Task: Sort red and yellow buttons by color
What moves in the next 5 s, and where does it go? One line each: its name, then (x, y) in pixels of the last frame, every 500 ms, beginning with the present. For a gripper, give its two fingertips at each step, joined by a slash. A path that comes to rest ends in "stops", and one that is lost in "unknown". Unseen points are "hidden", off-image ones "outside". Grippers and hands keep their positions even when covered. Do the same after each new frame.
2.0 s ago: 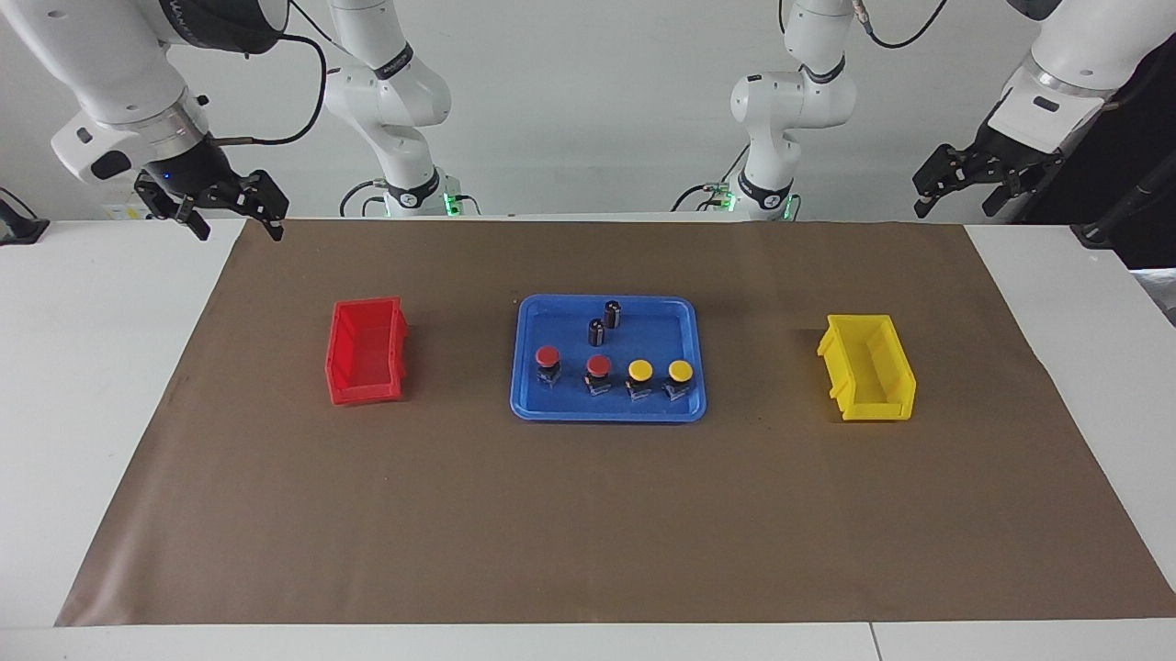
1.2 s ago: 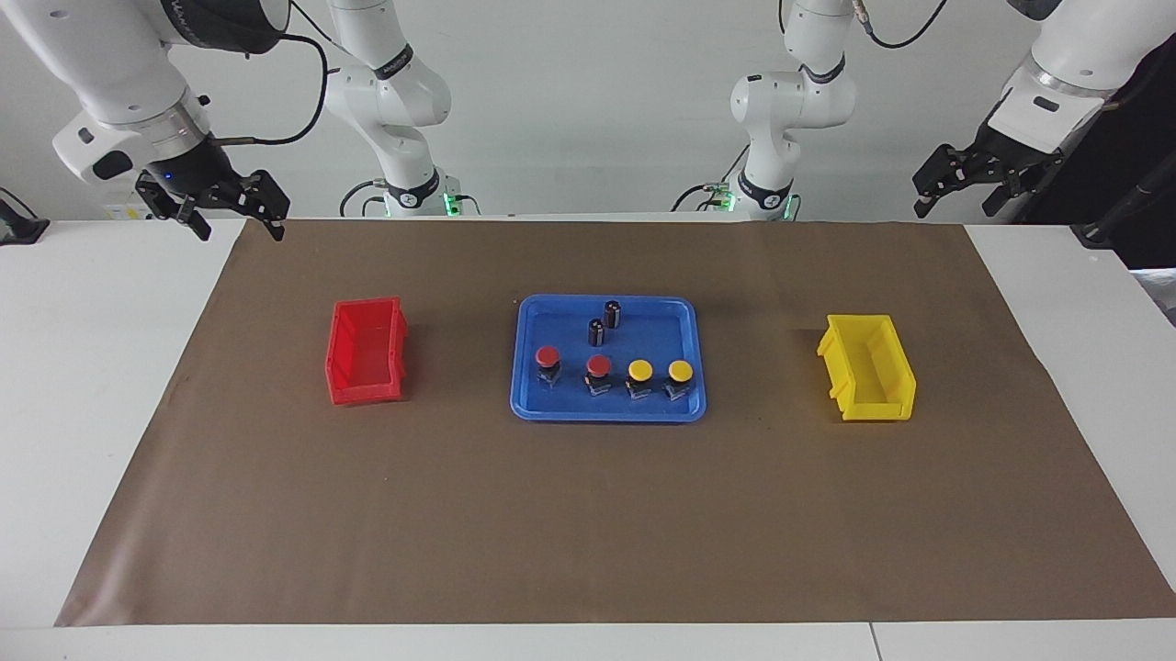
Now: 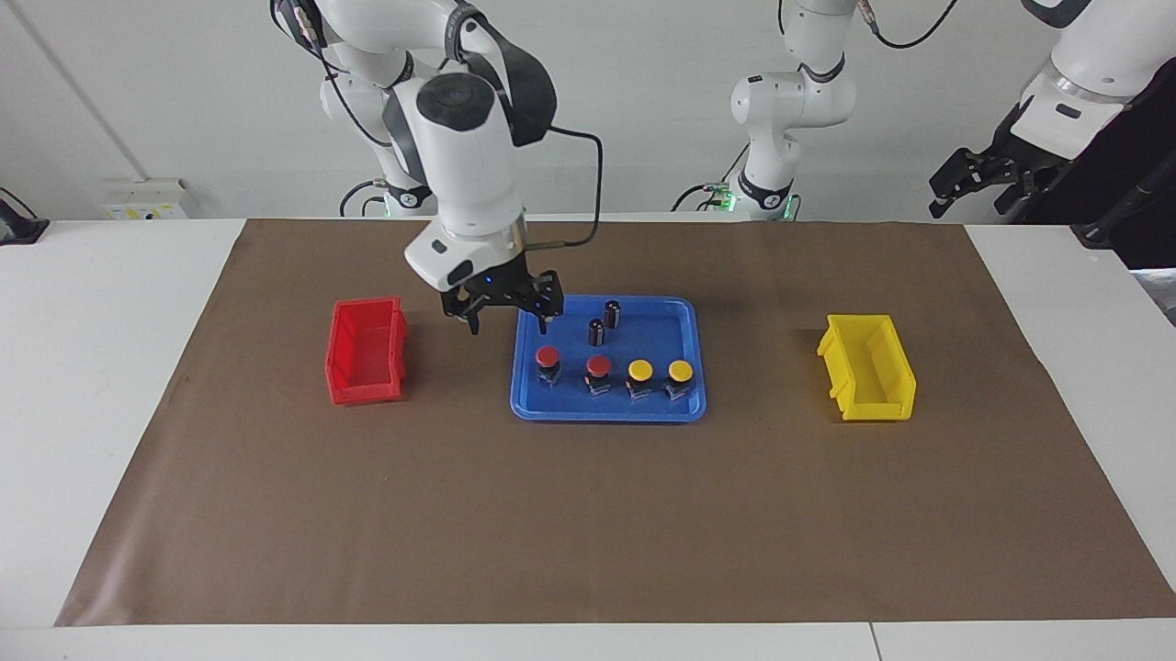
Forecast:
red push button: (548, 365) (548, 365) (548, 365) (548, 365) (546, 365) (517, 356) (391, 328) (353, 327) (362, 330) (368, 332) (371, 332)
yellow push button: (678, 380) (678, 380) (678, 380) (678, 380) (678, 380) (678, 380) (678, 380) (678, 380) (678, 380) (678, 380) (714, 366)
robot's left gripper: (939, 213)/(999, 208) (929, 217)/(988, 213) (925, 227)/(983, 223) (923, 229)/(981, 225) (874, 267)/(928, 261) (733, 352)/(781, 343) (681, 371)/(722, 362) (664, 375)/(704, 367) (663, 376)/(701, 368) (666, 377)/(699, 370) (672, 376)/(692, 372)
robot's right gripper: (474, 329)/(537, 329) (517, 368)/(570, 366) (527, 365)/(575, 362) (528, 365)/(569, 363) (534, 365)/(562, 364) (515, 358)/(539, 358) (368, 319)/(395, 315) (342, 326)/(367, 321) (349, 331)/(372, 327) (358, 334)/(380, 331) (352, 333)/(387, 327)

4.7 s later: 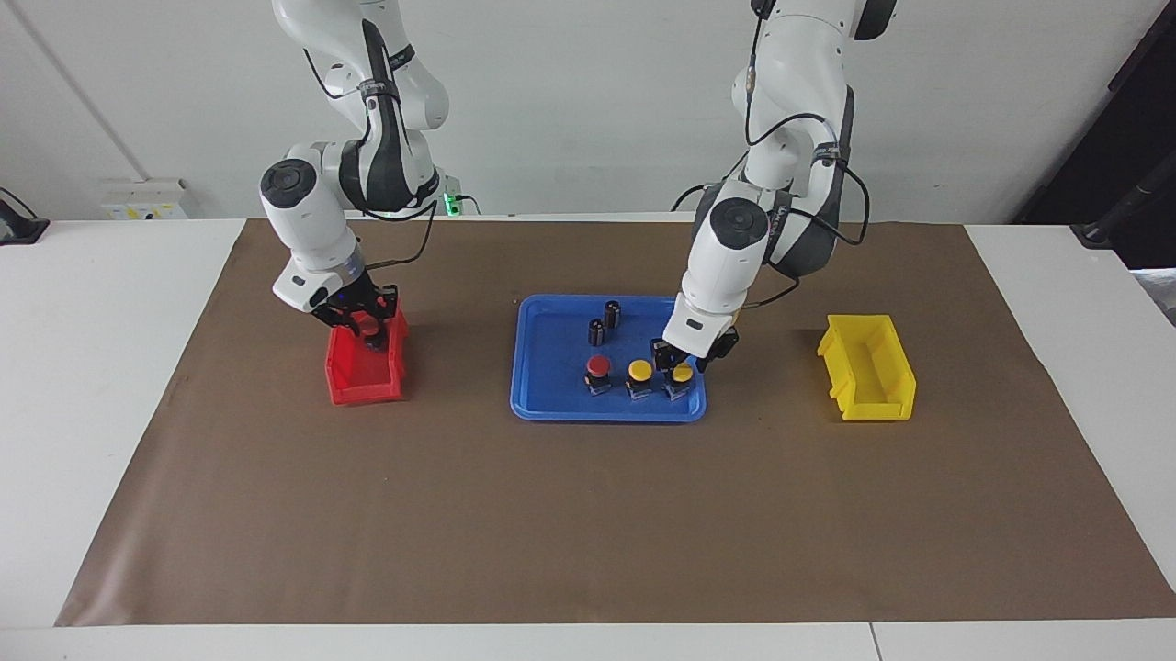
red push button: (597, 375) (597, 375) (597, 375) (597, 375) (597, 375) (597, 375) (597, 375) (597, 375) (586, 372) (491, 350) (391, 349)
yellow push button: (678, 380) (747, 352) (825, 326) (873, 333) (871, 343) (865, 345) stops
robot's left gripper: (667, 377)/(697, 370) (679, 361)/(699, 356) (828, 317)/(852, 314) (878, 322)/(902, 322) (883, 333)/(906, 334) (858, 338)/(880, 340) (856, 338)/(877, 339) (857, 336)/(883, 338) (889, 289)/(946, 292) (789, 321)/(844, 314) (651, 366)/(701, 357)
robot's right gripper: (358, 333)/(383, 329) (349, 332)/(385, 326) (355, 322)/(400, 315) (511, 327)/(560, 325) (565, 365)/(613, 364) (573, 375)/(617, 373) (574, 376)/(614, 374) (579, 375)/(615, 373) (584, 377)/(606, 376) (484, 351)/(510, 349) (322, 346)/(350, 342)

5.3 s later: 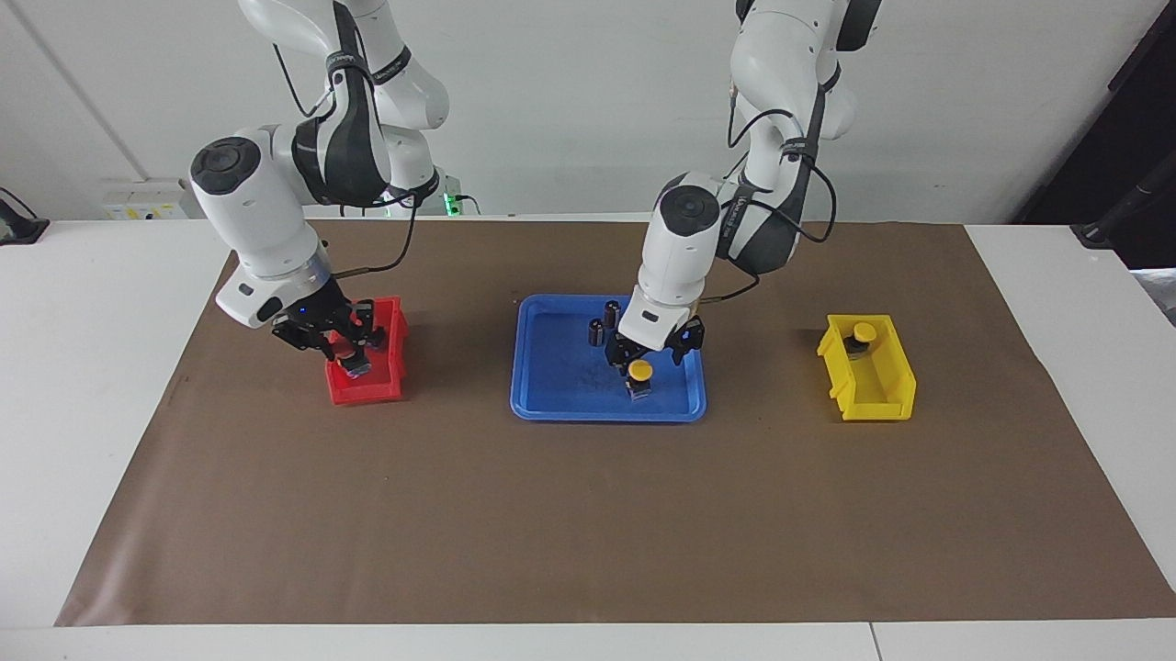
yellow push button: (639, 378) (639, 378) (639, 380) (655, 367) (793, 362) (918, 366) (908, 371) (892, 366) (879, 377) stops
robot's left gripper: (623, 374)/(672, 364) (616, 376)/(664, 366) (626, 379)/(655, 372) (635, 371)/(656, 364) (777, 353)/(801, 347) (931, 357)/(956, 354) (903, 363)/(927, 363) (887, 359)/(910, 359) (871, 372)/(893, 371) (867, 376)/(891, 375) (870, 367)/(901, 366)
robot's right gripper: (334, 357)/(359, 353) (348, 359)/(372, 355) (355, 361)/(378, 358) (355, 362)/(379, 358) (336, 349)/(376, 343) (274, 268)/(338, 262) (211, 243)/(282, 241) (194, 249)/(263, 248) stops

